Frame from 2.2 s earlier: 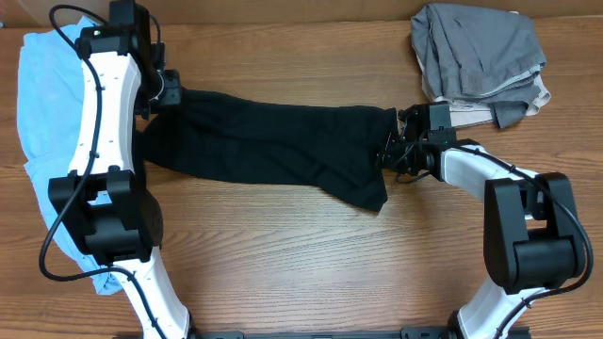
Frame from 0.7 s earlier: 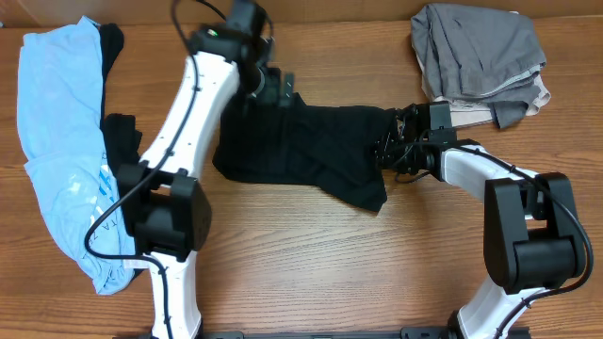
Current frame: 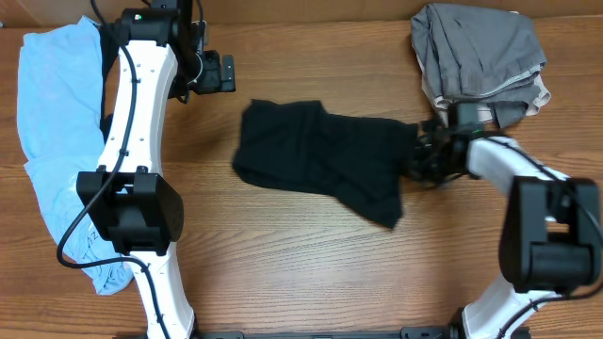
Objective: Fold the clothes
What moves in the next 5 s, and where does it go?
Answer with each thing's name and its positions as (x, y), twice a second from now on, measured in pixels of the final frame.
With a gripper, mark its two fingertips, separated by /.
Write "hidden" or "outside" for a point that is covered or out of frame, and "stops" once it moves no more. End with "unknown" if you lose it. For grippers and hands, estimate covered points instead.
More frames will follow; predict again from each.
black garment: (330, 154) (376, 156) (343, 155) (326, 154) (326, 153) (326, 153) (325, 153) (323, 155) (324, 155) (344, 148) (366, 144)
robot's right gripper: (398, 170)/(398, 170) (419, 122)/(420, 122) (288, 150)/(307, 144) (288, 124)/(332, 113) (317, 148)/(346, 140) (330, 147)/(330, 147) (270, 204)/(290, 191) (321, 172)/(324, 171) (348, 186)/(350, 186) (384, 156)/(389, 156) (389, 117)/(428, 122)

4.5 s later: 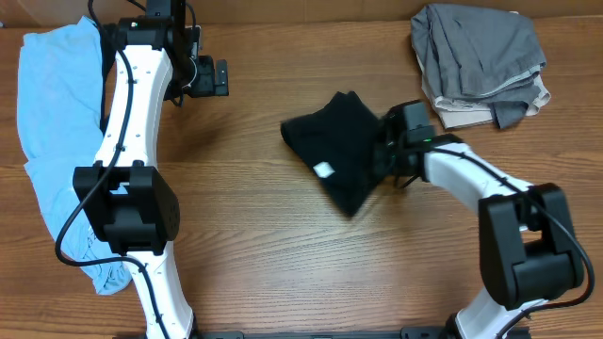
black garment: (343, 149) (364, 144) (377, 141) (377, 141) (378, 139) (378, 137) (375, 135) (388, 125) (440, 46) (486, 17) (497, 36)
robot's left gripper: (179, 94)/(224, 89) (179, 94)/(224, 89) (179, 93)/(223, 88) (179, 93)/(223, 87) (179, 93)/(223, 87) (179, 93)/(223, 87) (179, 93)/(224, 88) (181, 93)/(225, 88) (181, 89)/(225, 84) (181, 85)/(225, 80) (181, 81)/(225, 76)
robot's right gripper: (380, 160)/(384, 161) (391, 121)/(428, 125) (373, 151)/(411, 178) (366, 165)/(393, 192) (390, 163)/(420, 184) (373, 158)/(402, 183) (384, 163)/(390, 169) (398, 148)/(400, 149) (455, 38)/(456, 39) (517, 5)/(518, 6) (485, 43)/(508, 60)

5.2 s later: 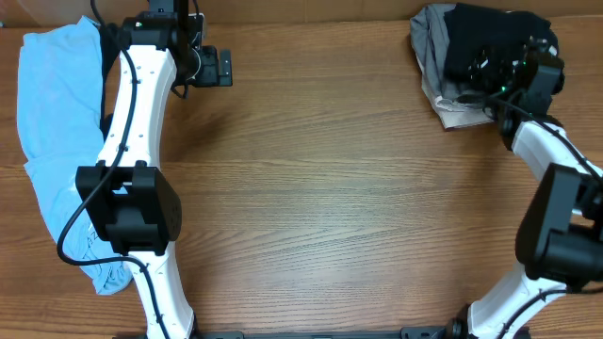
robot's left gripper: (184, 80)/(228, 76) (184, 81)/(229, 77) (185, 81)/(229, 77) (184, 81)/(229, 77) (184, 81)/(229, 77) (184, 81)/(229, 77) (184, 81)/(229, 77) (185, 81)/(229, 77) (185, 81)/(229, 77) (191, 79)/(235, 76) (111, 8)/(182, 8)
robot's right gripper: (479, 59)/(509, 83) (510, 66)/(549, 95) (463, 106)/(503, 121) (463, 124)/(505, 142) (472, 156)/(521, 172) (448, 180)/(492, 187) (447, 182)/(491, 185) (442, 189)/(485, 193) stops

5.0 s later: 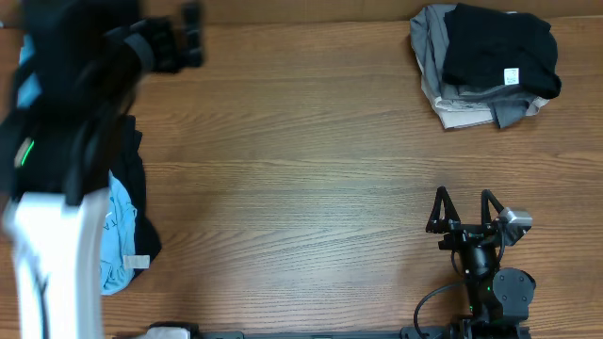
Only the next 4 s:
robot's left gripper: (111, 8)/(182, 8) (118, 136)/(179, 135) (146, 188)/(200, 188) (156, 199)/(206, 198) stops

